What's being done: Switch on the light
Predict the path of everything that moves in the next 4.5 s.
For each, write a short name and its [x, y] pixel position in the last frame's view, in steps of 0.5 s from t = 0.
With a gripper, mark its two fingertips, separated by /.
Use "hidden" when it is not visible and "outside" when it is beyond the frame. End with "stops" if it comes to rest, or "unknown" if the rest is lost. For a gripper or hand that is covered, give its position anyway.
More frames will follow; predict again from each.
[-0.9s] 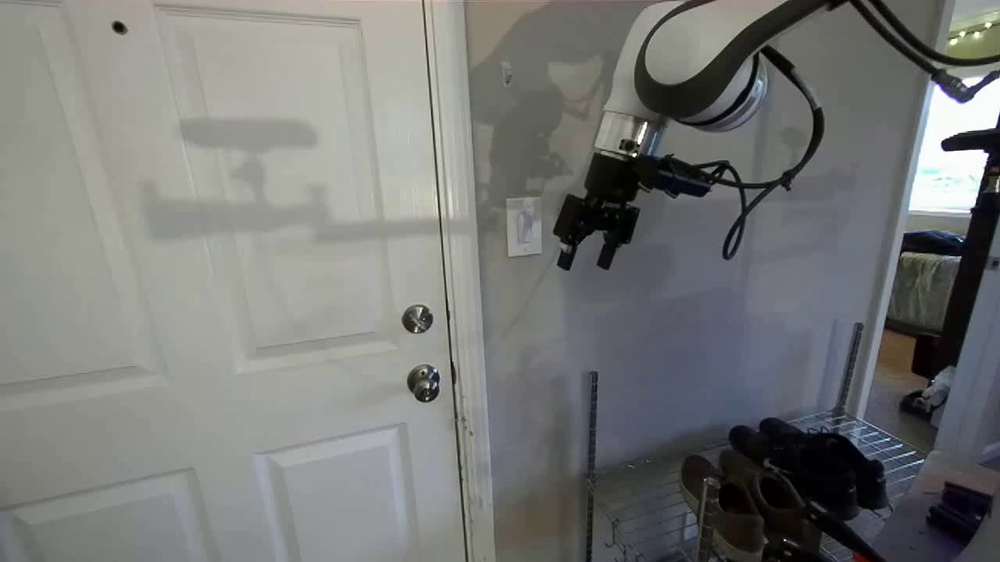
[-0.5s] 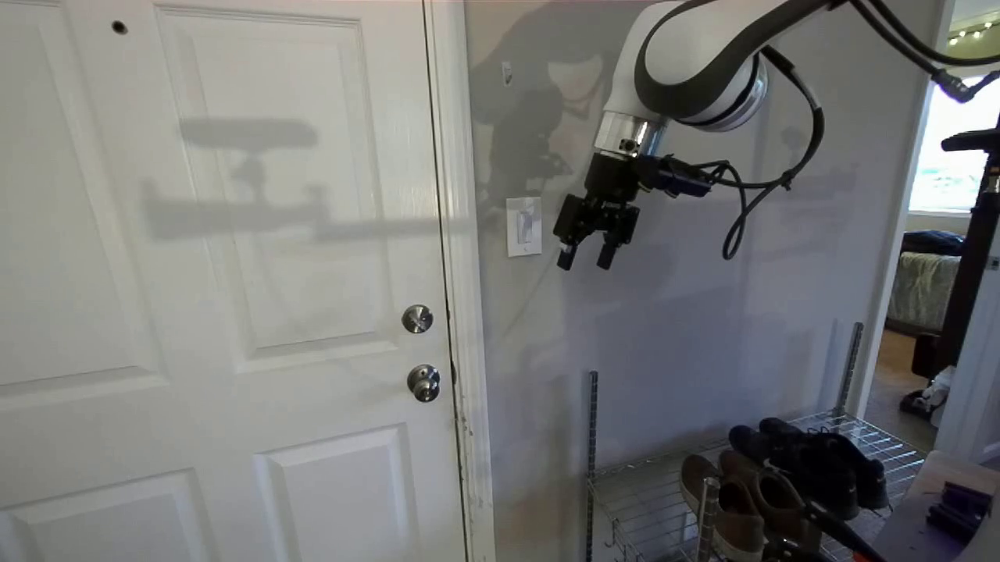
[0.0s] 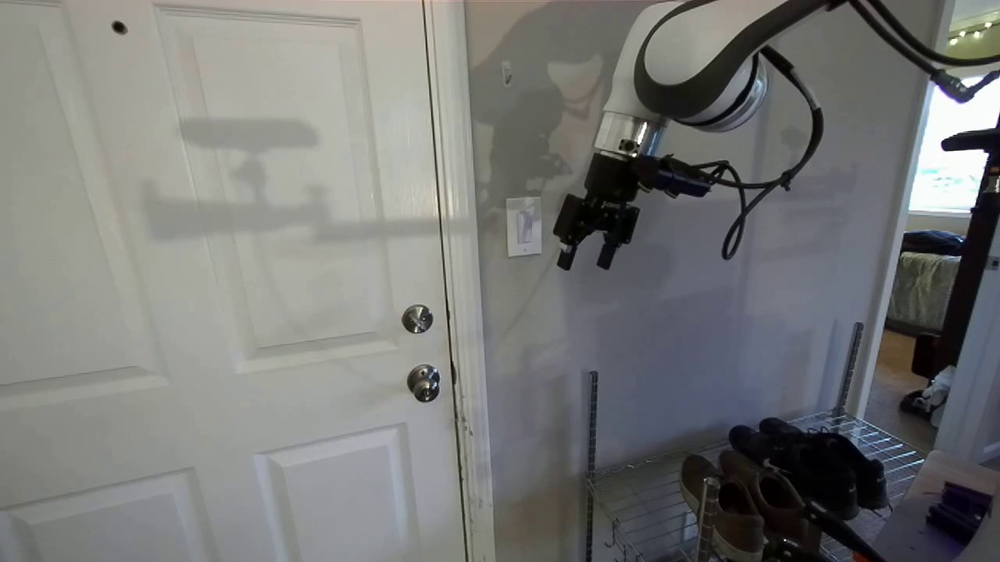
gripper: [602, 268]/[566, 268] [587, 265]/[550, 265] [565, 263]/[530, 267] [546, 250]/[510, 252] [537, 236]/[502, 238] [528, 227]/[493, 229] [527, 226]/[491, 229] [526, 223]/[489, 225] [525, 221]/[488, 223] [542, 240]/[502, 237]

